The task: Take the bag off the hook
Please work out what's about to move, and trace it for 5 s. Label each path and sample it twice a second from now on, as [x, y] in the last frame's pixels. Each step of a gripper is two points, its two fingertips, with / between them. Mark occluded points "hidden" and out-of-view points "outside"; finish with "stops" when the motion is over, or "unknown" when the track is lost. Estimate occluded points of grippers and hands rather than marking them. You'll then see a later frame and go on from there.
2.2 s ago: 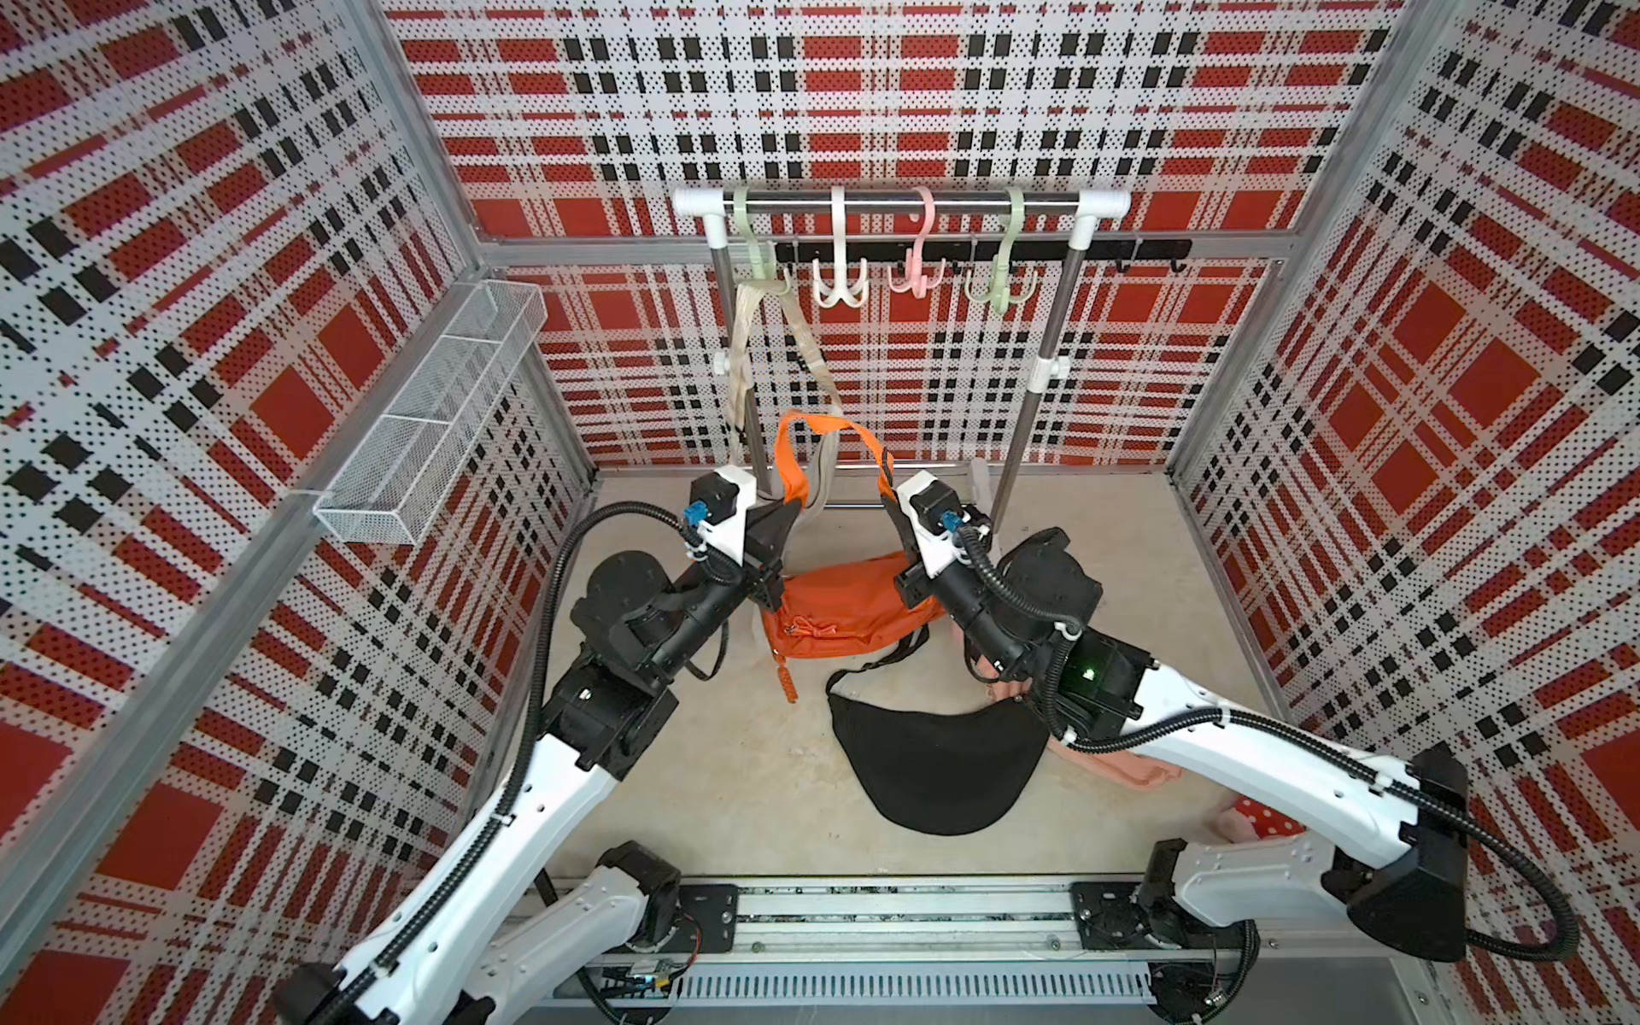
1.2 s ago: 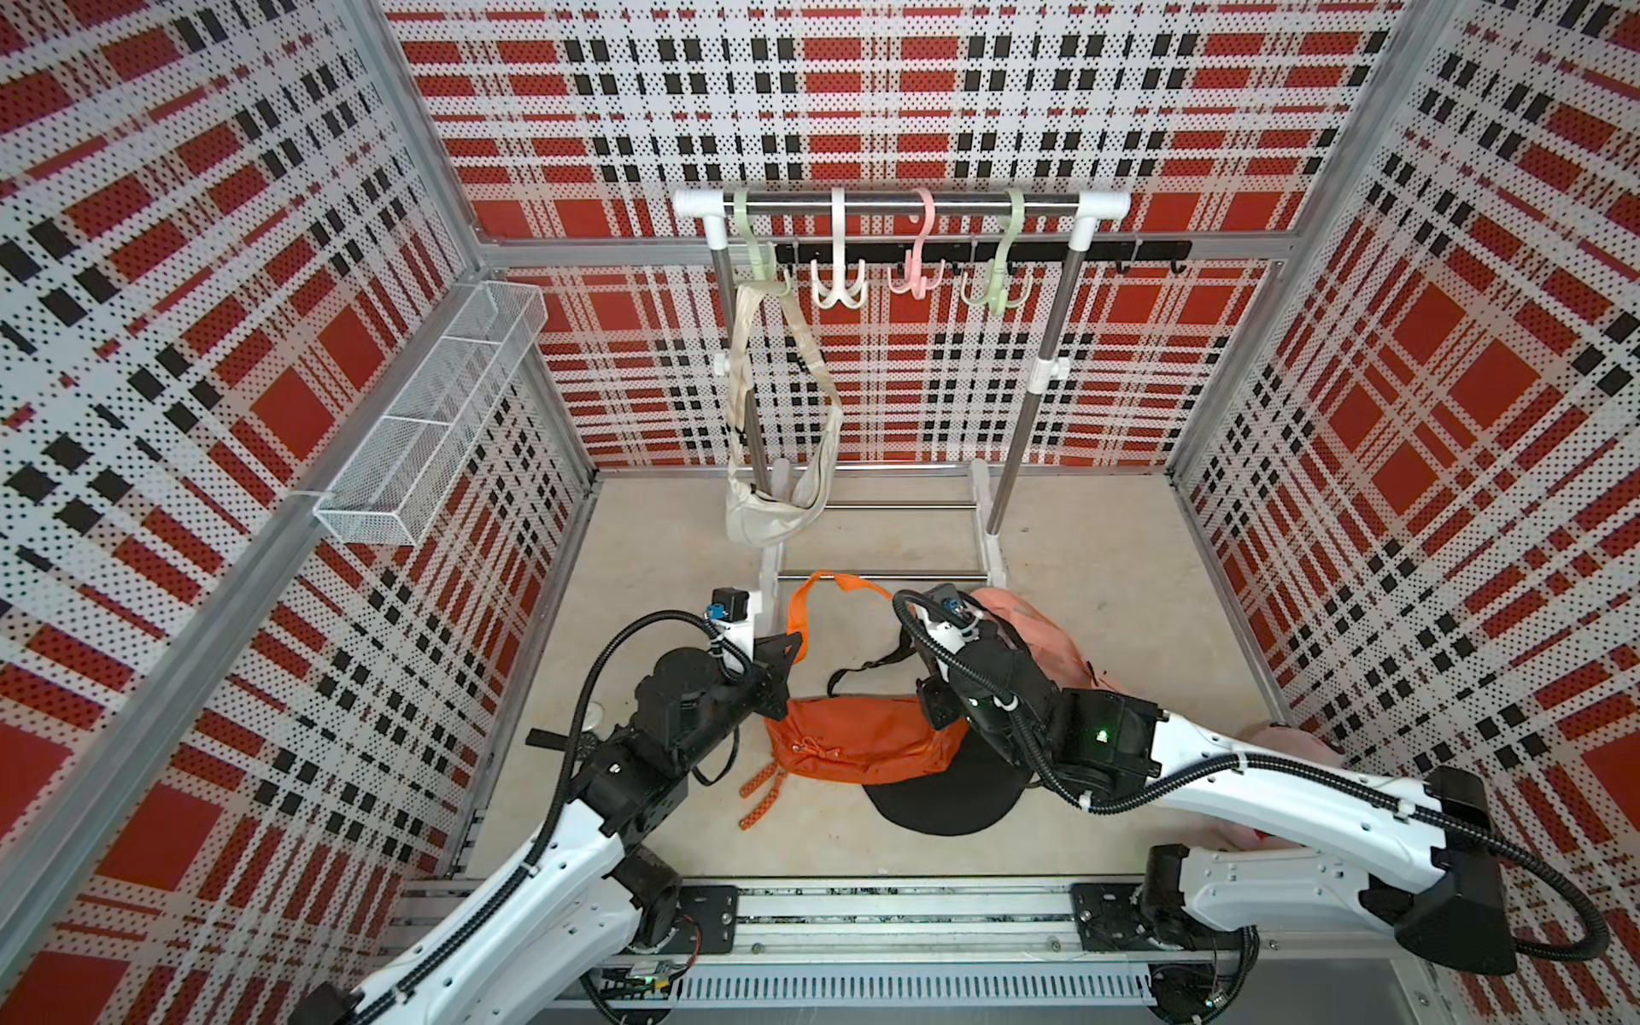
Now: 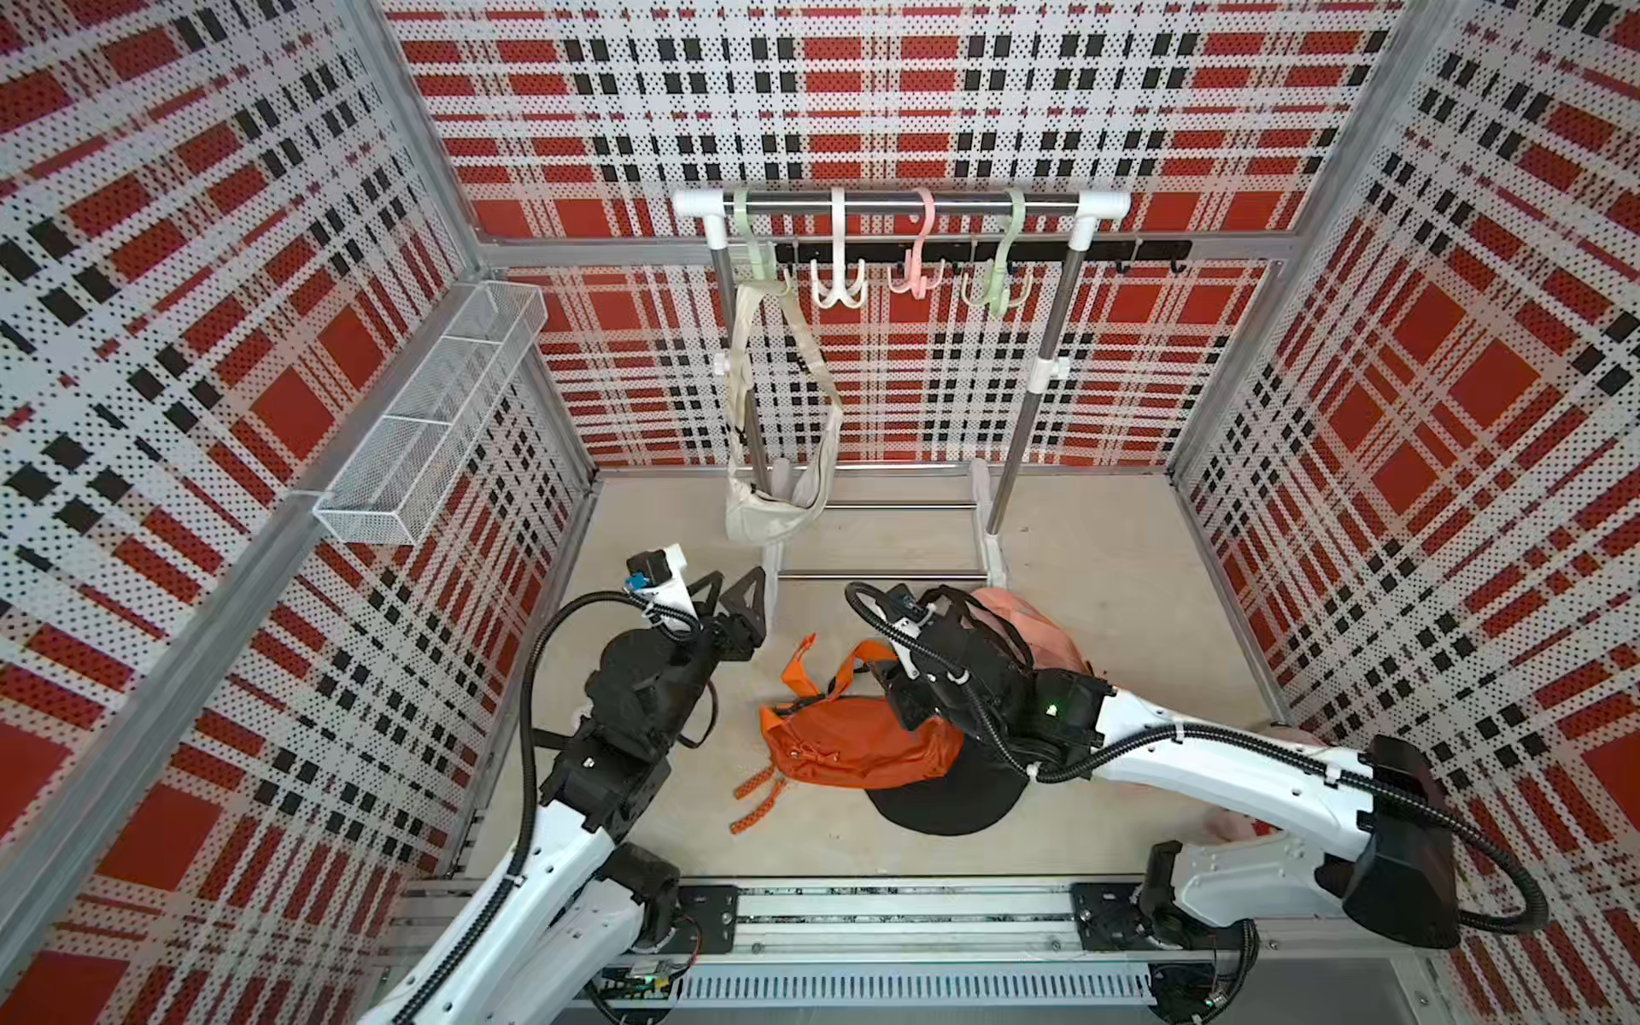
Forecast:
robot's left gripper: [720, 574]/[761, 571] [683, 492]/[724, 489] [664, 399]/[707, 401] [693, 353]/[734, 361] [721, 347]/[755, 362] [729, 354]/[747, 361] [719, 352]/[720, 353] [718, 353]/[719, 353] [715, 350]/[716, 351] [709, 336]/[710, 336] [704, 319]/[705, 320]
robot's right gripper: [871, 664]/[896, 646] [896, 521]/[921, 510] [858, 425]/[881, 412] [831, 368]/[855, 353] [830, 345]/[855, 328] [808, 365]/[834, 343] [809, 374]/[826, 359] [807, 378]/[820, 366] [809, 397]/[810, 396] [814, 357]/[816, 355] [821, 337]/[823, 336]

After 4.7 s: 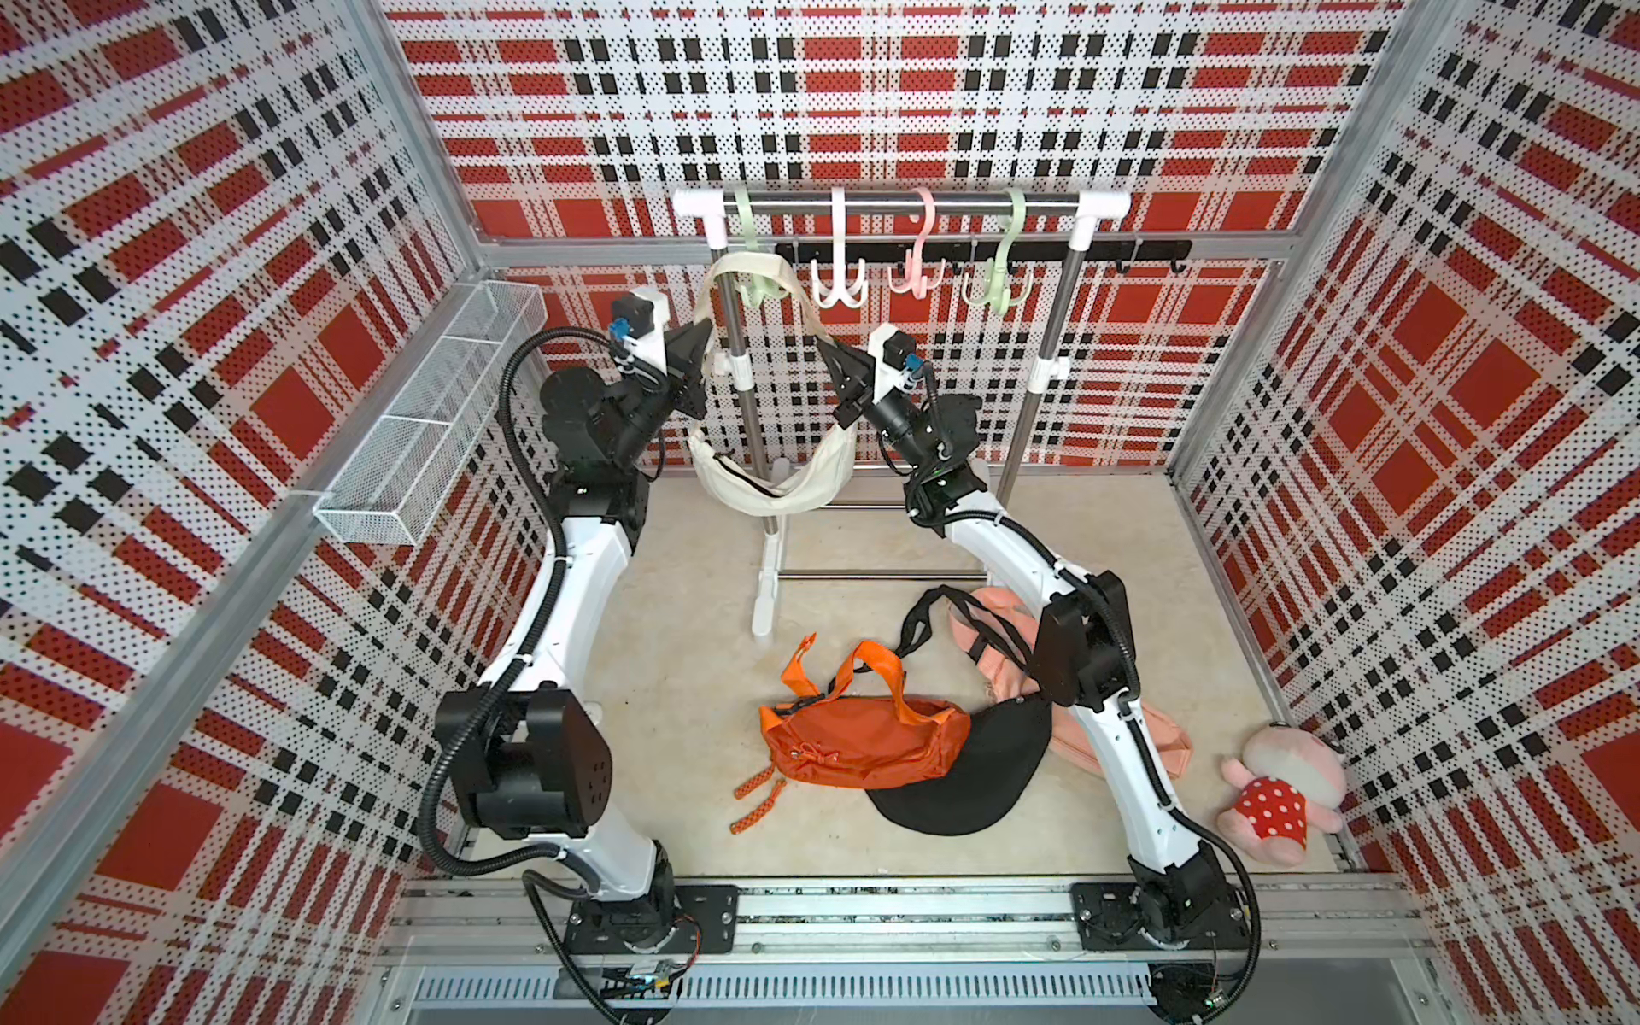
cream shoulder bag: [774, 425] [774, 426] [774, 427] [773, 423] [768, 440] [766, 454] [737, 527] [712, 574] [701, 610] [690, 645] [675, 684]
robot's left gripper: [704, 321]/[705, 322] [705, 321]/[706, 322] [707, 320]/[709, 320] [699, 315]/[700, 315] [695, 313]/[696, 313] [683, 350]/[685, 351] [659, 424]/[661, 424] [627, 472]/[629, 472] [607, 513]/[609, 512] [608, 564]/[610, 564] [587, 620]/[588, 620]
robot's right gripper: [821, 340]/[823, 338] [820, 343]/[822, 341] [820, 345]/[822, 343] [824, 333]/[826, 332] [807, 360]/[809, 358] [808, 384]/[810, 382] [768, 463]/[769, 460] [736, 521]/[738, 519] [739, 554]/[741, 551] [746, 618]/[747, 615] [750, 667]/[751, 664]

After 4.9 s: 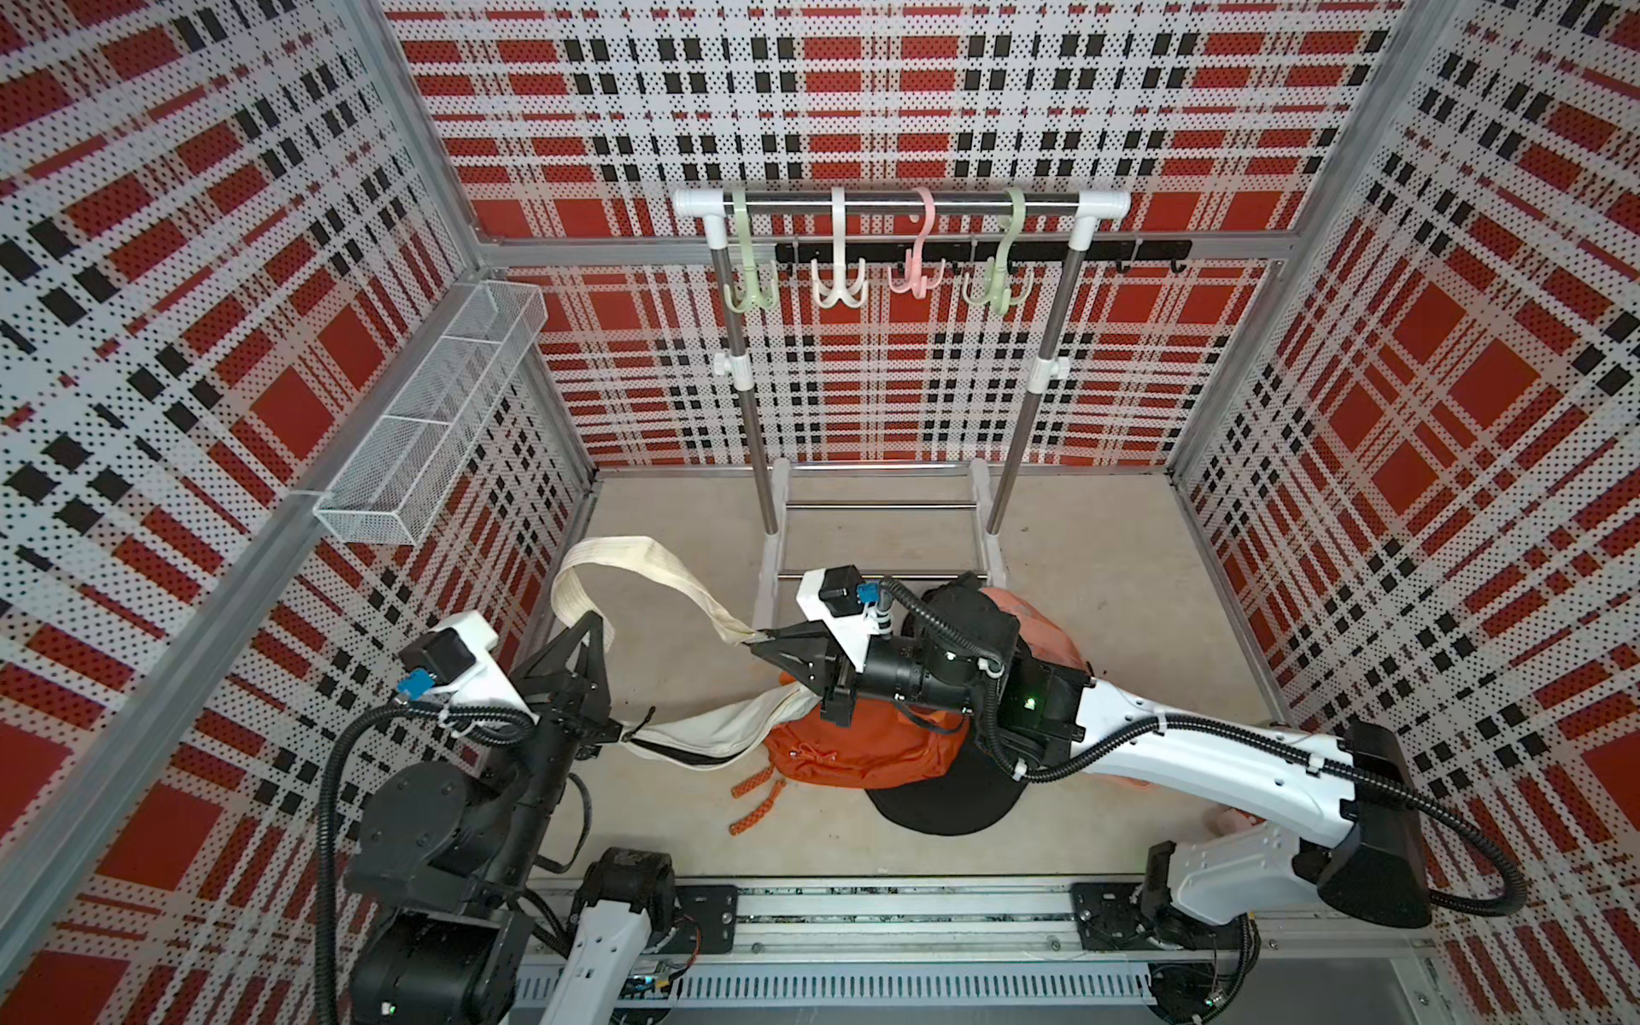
cream shoulder bag: [679, 671] [663, 717] [670, 719] [694, 706] [704, 721] [702, 743] stops
robot's left gripper: [600, 612]/[601, 611] [485, 603]/[486, 602] [551, 618]/[553, 617] [575, 622]/[576, 621] [562, 609]/[563, 608] [562, 629]/[564, 627] [576, 624]/[590, 610] [551, 627]/[583, 592] [559, 575]/[599, 544] [615, 593]/[681, 568] [558, 656]/[617, 614]
robot's right gripper: [752, 647]/[754, 644] [759, 651]/[760, 647] [723, 678]/[724, 675] [742, 593]/[744, 591] [725, 605]/[726, 603] [711, 613]/[712, 612] [713, 594]/[718, 589] [725, 604]/[746, 585] [751, 556]/[780, 532] [868, 570]/[911, 546] [1036, 551]/[1104, 551]

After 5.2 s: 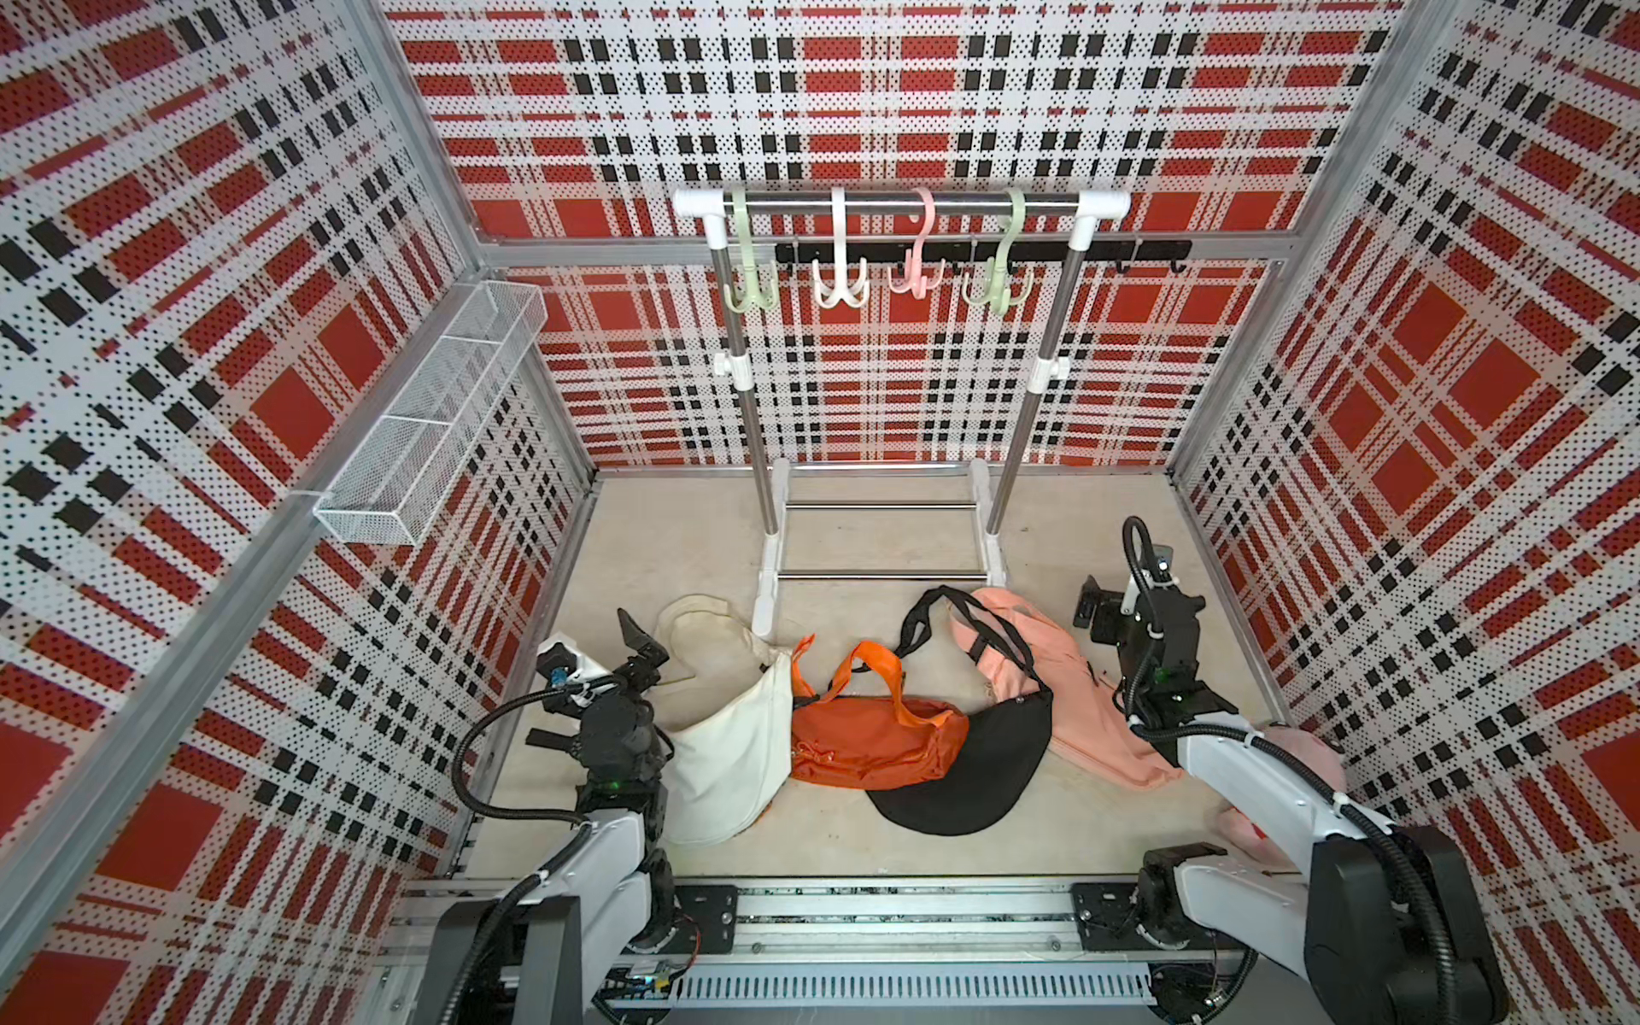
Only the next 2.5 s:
robot's left gripper: [560, 654]/[620, 614] [579, 615]/[643, 587] [607, 620]/[670, 601] stops
robot's right gripper: [1090, 579]/[1160, 589] [1093, 600]/[1160, 606] [1081, 611]/[1144, 616] [1092, 594]/[1156, 604] stops

